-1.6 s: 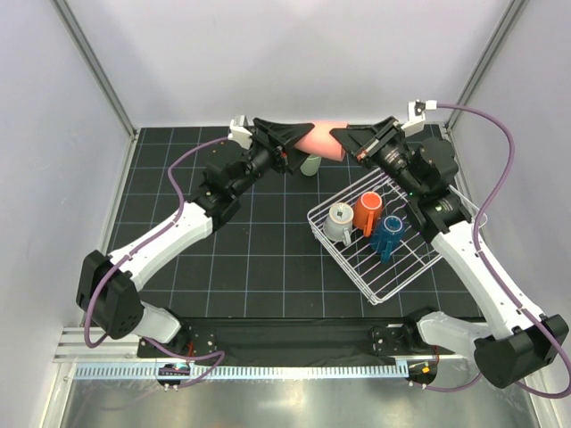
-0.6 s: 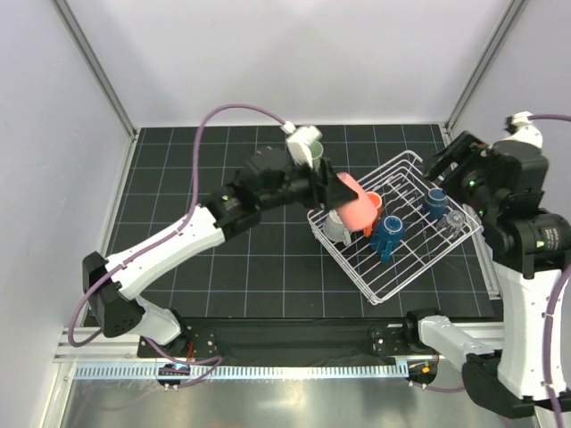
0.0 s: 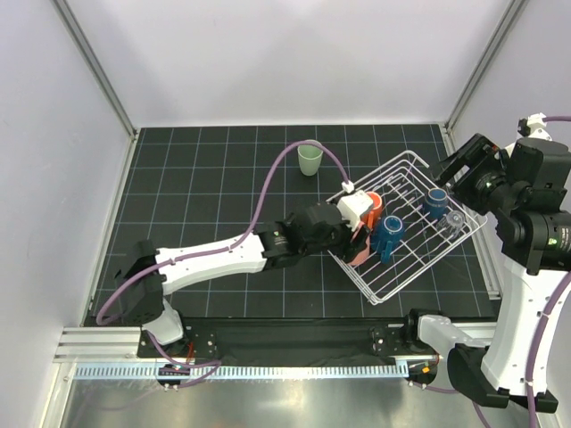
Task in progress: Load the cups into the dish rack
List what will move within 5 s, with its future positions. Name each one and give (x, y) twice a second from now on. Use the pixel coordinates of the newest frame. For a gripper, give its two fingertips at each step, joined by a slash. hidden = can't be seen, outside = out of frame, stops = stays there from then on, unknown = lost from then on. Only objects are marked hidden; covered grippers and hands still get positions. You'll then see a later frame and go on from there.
pink cup: (357, 246) (360, 248) (362, 251) (363, 254) stops
robot's left gripper: (350, 229)/(365, 246) (362, 236)/(377, 254) (364, 231)/(380, 248) (369, 233)/(384, 250) (364, 240)/(380, 256) (363, 243)/(378, 259) (363, 243)/(378, 258) (366, 242)/(382, 257) (366, 243)/(382, 257) (359, 242)/(377, 260) (361, 232)/(382, 255)
robot's right gripper: (432, 167)/(457, 185) (429, 173)/(455, 190) (425, 175)/(450, 191) (420, 180)/(444, 196) (416, 185)/(440, 201) (413, 187)/(437, 203) (411, 191)/(434, 206) (409, 193)/(433, 209) stops

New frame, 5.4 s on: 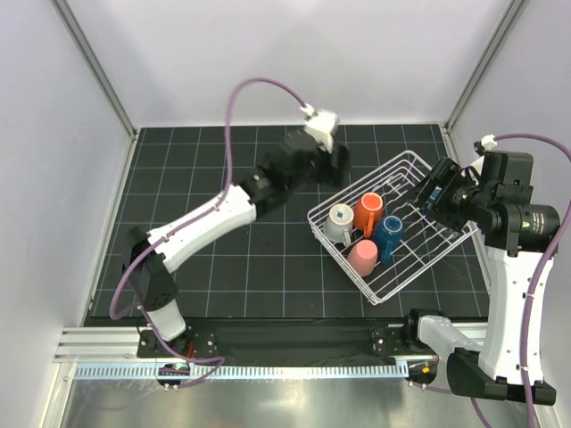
light green cup: hidden (310, 157) (309, 157) (306, 159) (297, 143) (286, 173) (265, 153) (253, 138) (258, 143) stops
robot's left gripper: (323, 157)/(351, 167) (287, 129)/(312, 122) (285, 154)/(308, 147) (295, 161)/(295, 161) (285, 145)/(286, 145) (275, 173)/(276, 173) (256, 155)/(256, 155) (254, 142)/(254, 142) (260, 146)/(260, 145) (264, 148)/(264, 147) (265, 148)/(265, 147)
robot's right gripper: (404, 197)/(427, 212) (391, 209)/(412, 224) (389, 210)/(410, 225) (389, 210)/(410, 225) (384, 205)/(404, 219) (330, 180)/(351, 192) (297, 159)/(307, 162) (300, 146)/(301, 146) (282, 141)/(284, 140) (272, 145)/(276, 144) (271, 143)/(274, 143)

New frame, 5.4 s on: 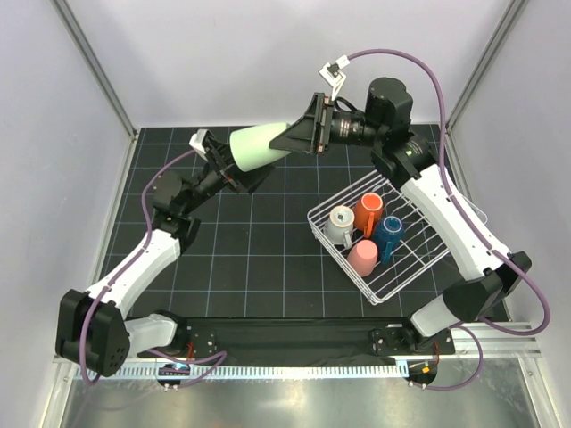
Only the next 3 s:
light green cup: (261, 146) (329, 158) (397, 212) (423, 237) (415, 248) (409, 252) (408, 258)
robot's left gripper: (273, 164)/(263, 148) (265, 185)/(256, 160) (261, 174)/(266, 151) (261, 189)/(271, 167) stops
robot's right gripper: (271, 144)/(278, 143) (338, 158)/(354, 164) (395, 209)/(420, 217) (418, 228)/(443, 238) (409, 238)/(432, 248) (403, 241)/(425, 252) (402, 248)/(423, 258)

